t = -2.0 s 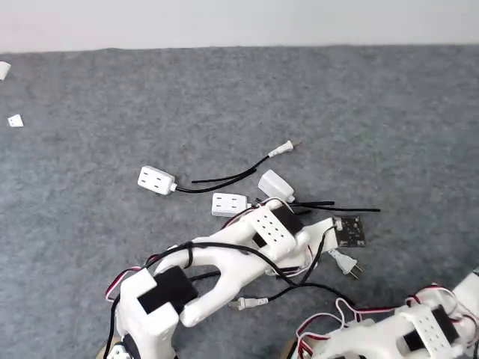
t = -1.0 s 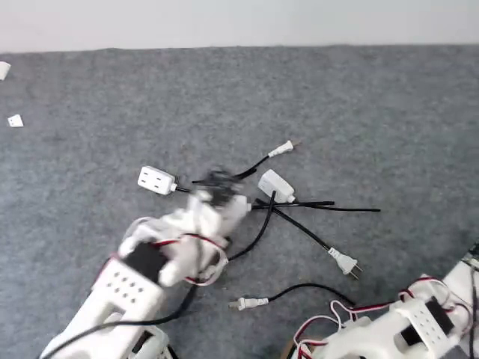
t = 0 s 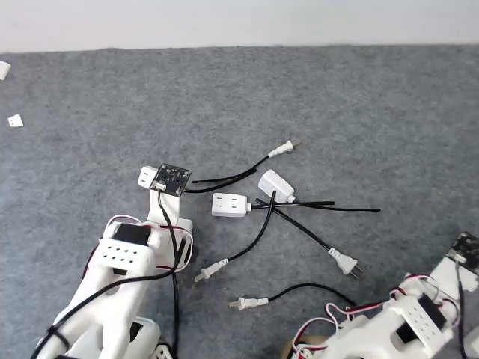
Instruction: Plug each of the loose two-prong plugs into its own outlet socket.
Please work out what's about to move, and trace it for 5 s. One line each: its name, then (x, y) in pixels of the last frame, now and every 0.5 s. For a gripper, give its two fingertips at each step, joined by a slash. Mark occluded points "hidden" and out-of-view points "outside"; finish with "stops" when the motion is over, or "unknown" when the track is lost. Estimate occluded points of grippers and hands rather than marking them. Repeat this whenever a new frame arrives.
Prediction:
white outlet socket with black cord: (178, 258) (180, 262) (171, 258) (138, 259) (117, 261) (115, 263) (113, 264) (108, 260) (144, 233) (167, 225) (164, 214)
left gripper: (171, 247)/(187, 251) (174, 248)/(190, 254) (165, 241)/(182, 245) (128, 247)/(144, 245) (106, 253)/(121, 246) (105, 258)/(119, 250) (104, 263)/(118, 254) (100, 256)/(114, 249) (136, 227)/(151, 228) (162, 219)/(174, 225) (158, 209)/(169, 219)
right gripper: (419, 311)/(413, 305) (419, 311)/(413, 305) (419, 311)/(413, 305) (418, 310)/(412, 304) (416, 309)/(410, 303) (415, 308)/(409, 302) (414, 307)/(408, 301) stops

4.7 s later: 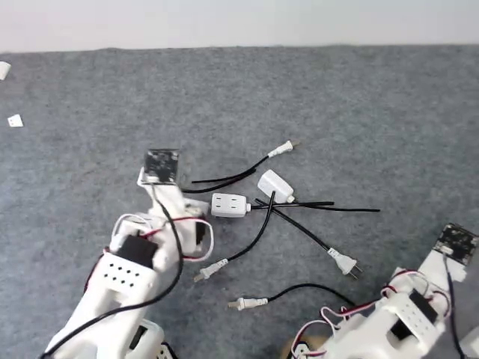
white outlet socket with black cord: (174, 223) (157, 209) (117, 211) (98, 214) (101, 214) (103, 211) (104, 207) (99, 206) (95, 208) stops
left gripper: (169, 217)/(180, 226) (150, 204)/(161, 214) (112, 207)/(122, 217) (88, 210)/(94, 220) (92, 207)/(96, 218) (104, 203)/(111, 215) (117, 198)/(126, 212) (106, 189)/(121, 197) (86, 188)/(106, 189) (79, 192)/(101, 189) (80, 194)/(101, 188)

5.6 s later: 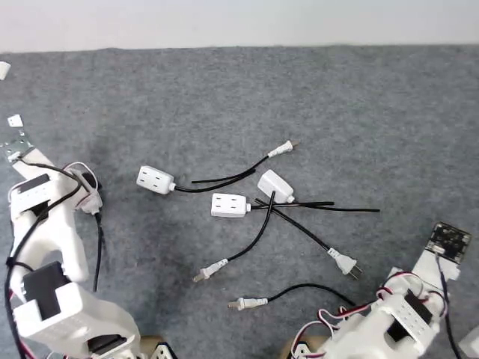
white outlet socket with black cord: (94, 210) (100, 212) (105, 214) (124, 227) (145, 244) (153, 251) stops
white two-prong plug with black cord: (239, 249) (239, 249) (239, 249) (239, 249) (239, 249) (239, 249) (239, 249) (239, 249) (239, 249) (243, 246) (254, 239)
left gripper: (80, 195)/(101, 188) (85, 197)/(107, 191) (91, 198)/(113, 193) (113, 210)/(136, 207) (137, 225)/(162, 225) (146, 231)/(177, 237) (138, 232)/(172, 239) (119, 237)/(151, 234) (100, 238)/(130, 226) (91, 236)/(120, 222) (91, 236)/(120, 222)
right gripper: (408, 308)/(402, 302) (408, 308)/(402, 302) (408, 308)/(402, 302) (408, 308)/(402, 302) (408, 308)/(402, 302) (408, 308)/(402, 302) (389, 287)/(380, 283) (329, 267)/(318, 271) (273, 252)/(263, 266) (249, 239)/(244, 256) (255, 234)/(251, 246)

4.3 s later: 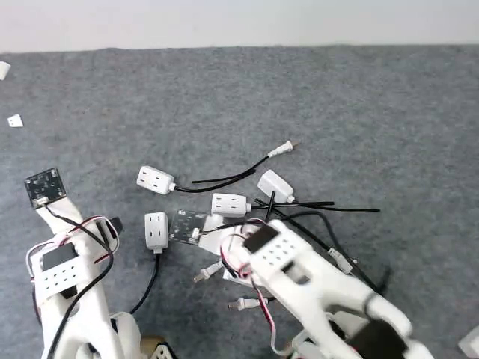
white two-prong plug with black cord: (239, 249) (250, 242) (261, 234) (280, 228) (289, 227) (287, 225) (287, 224) (285, 227) (287, 231) (294, 241) (307, 260)
right gripper: (247, 242)/(241, 260) (253, 236)/(248, 250) (259, 231)/(255, 241) (277, 224)/(273, 233) (279, 222)/(273, 229) (281, 221)/(274, 226) (281, 221)/(274, 226) (281, 223)/(275, 230) (284, 226)/(278, 235) (291, 235)/(285, 245) (302, 251)/(301, 264)

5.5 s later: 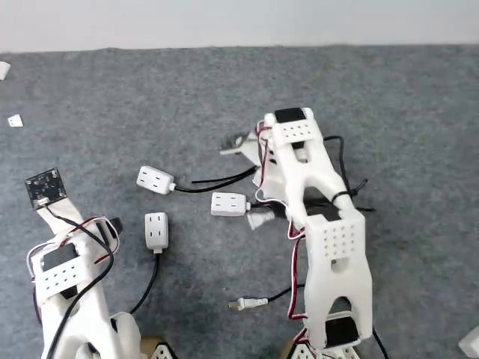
white two-prong plug with black cord: (288, 209) (290, 197) (289, 197) (288, 198) (289, 197) (289, 197) (289, 197) (289, 197) (288, 198) (288, 207) (278, 209)
white outlet socket with black cord: (250, 204) (256, 187) (251, 192) (245, 194) (245, 194) (245, 194) (245, 194) (245, 194) (245, 194) (245, 194) (237, 195)
white outlet socket with black cord: (293, 193) (290, 181) (278, 179) (266, 177) (272, 176) (278, 176) (280, 177) hidden hidden hidden hidden
left gripper: (91, 236)/(120, 222) (91, 236)/(120, 222) (92, 236)/(120, 221) (94, 235)/(123, 221) (99, 235)/(129, 223) (102, 236)/(132, 225) stops
right gripper: (285, 200)/(279, 215) (287, 178)/(274, 188) (278, 182)/(259, 182) (267, 187)/(247, 180) (278, 186)/(259, 176) (289, 189)/(270, 178) (289, 202)/(269, 191) (280, 210)/(260, 199) (277, 213)/(257, 203) (274, 227)/(254, 221) (272, 233)/(250, 233)

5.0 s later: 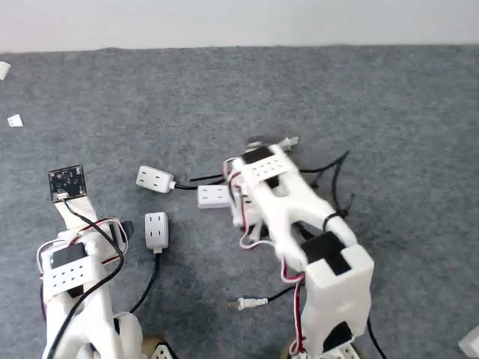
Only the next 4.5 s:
white two-prong plug with black cord: (278, 209) (274, 216) (279, 219) stops
white outlet socket with black cord: (237, 195) (210, 200) stops
right gripper: (272, 233)/(250, 233) (278, 239)/(270, 255) (294, 224)/(278, 233) (288, 230)/(269, 233) (288, 232)/(268, 234) (294, 238)/(277, 239) (287, 238)/(273, 239) (284, 238)/(269, 240) stops

